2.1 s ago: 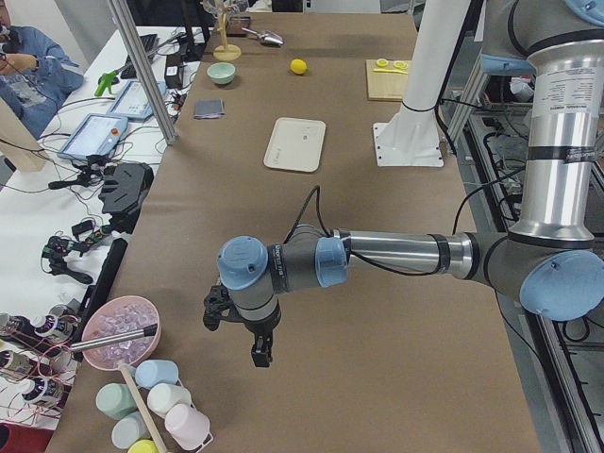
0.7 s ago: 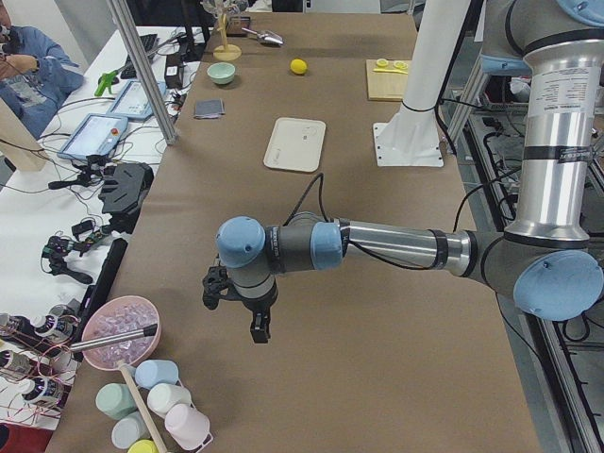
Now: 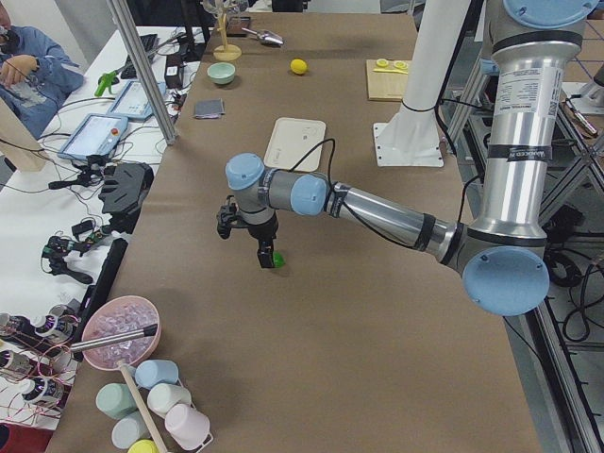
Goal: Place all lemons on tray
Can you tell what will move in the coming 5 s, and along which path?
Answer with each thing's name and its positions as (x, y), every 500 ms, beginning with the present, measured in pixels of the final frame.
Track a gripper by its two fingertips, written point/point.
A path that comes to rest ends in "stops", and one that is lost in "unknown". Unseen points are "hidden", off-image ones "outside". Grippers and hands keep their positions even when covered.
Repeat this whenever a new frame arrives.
yellow lemon: (298, 67) (298, 67) (298, 67) (298, 67) (298, 67) (298, 67) (298, 67) (294, 67) (289, 68) (283, 69) hidden
green lime: (273, 260) (273, 260) (273, 260) (273, 260) (271, 256) (268, 250) (265, 244) (264, 216) (265, 179) (265, 142) (272, 143)
robot's left gripper: (271, 270)/(273, 243) (277, 260)/(278, 236) (274, 267)/(275, 245) (272, 269)/(273, 247) (273, 271)/(274, 251) (274, 267)/(275, 254) (269, 255)/(271, 242) (248, 220)/(250, 207) (250, 173)/(250, 161) (266, 144)/(265, 134) (274, 142)/(273, 134)
robot's right gripper: (304, 8)/(307, 1) (295, 20)/(299, 13) (289, 37)/(295, 29) (288, 54)/(294, 46) (292, 63)/(297, 54) (295, 67)/(299, 58) (296, 70)/(300, 60) (296, 72)/(299, 64) (291, 65)/(294, 59) (280, 79)/(282, 73) (280, 107)/(282, 100)

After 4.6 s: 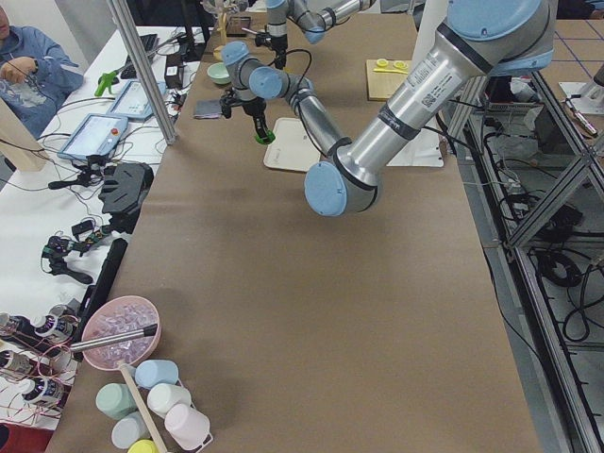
yellow lemon: (282, 69) hidden hidden hidden hidden hidden (286, 125) stops
green lime: (265, 137) (273, 143) (280, 150) (288, 155) (293, 158) (293, 158) (293, 158) hidden hidden hidden hidden
robot's left gripper: (268, 142)/(267, 132) (275, 143)/(274, 135) (278, 155)/(278, 147) (292, 160)/(292, 151) (295, 161)/(294, 153) (288, 159)/(287, 144) (268, 169)/(269, 153) (261, 198)/(264, 179) (250, 232)/(256, 211) (251, 265)/(256, 240) (261, 289)/(266, 261)
robot's right gripper: (279, 83)/(282, 77) (280, 109)/(282, 102) (283, 120)/(285, 113) (287, 123)/(289, 116) (286, 122)/(289, 113) (268, 97)/(273, 89) (257, 52)/(263, 45) (266, 27)/(268, 18) (286, 9)/(287, 0) (295, 6)/outside (295, 1)/outside

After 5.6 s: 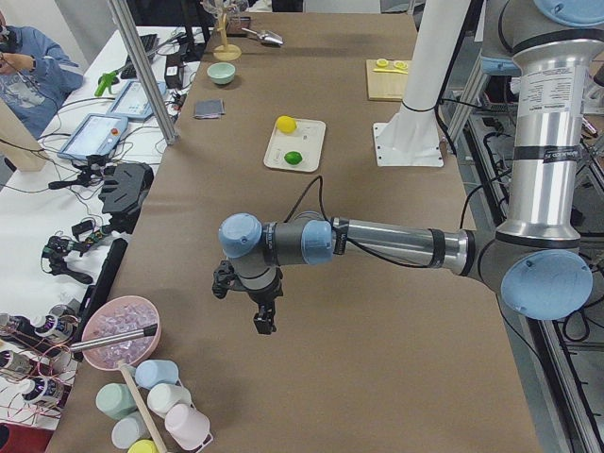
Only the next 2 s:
robot's left gripper: (272, 329)/(279, 296) (282, 346)/(288, 312) (293, 347)/(299, 312) (292, 334)/(296, 299) (292, 334)/(295, 298)

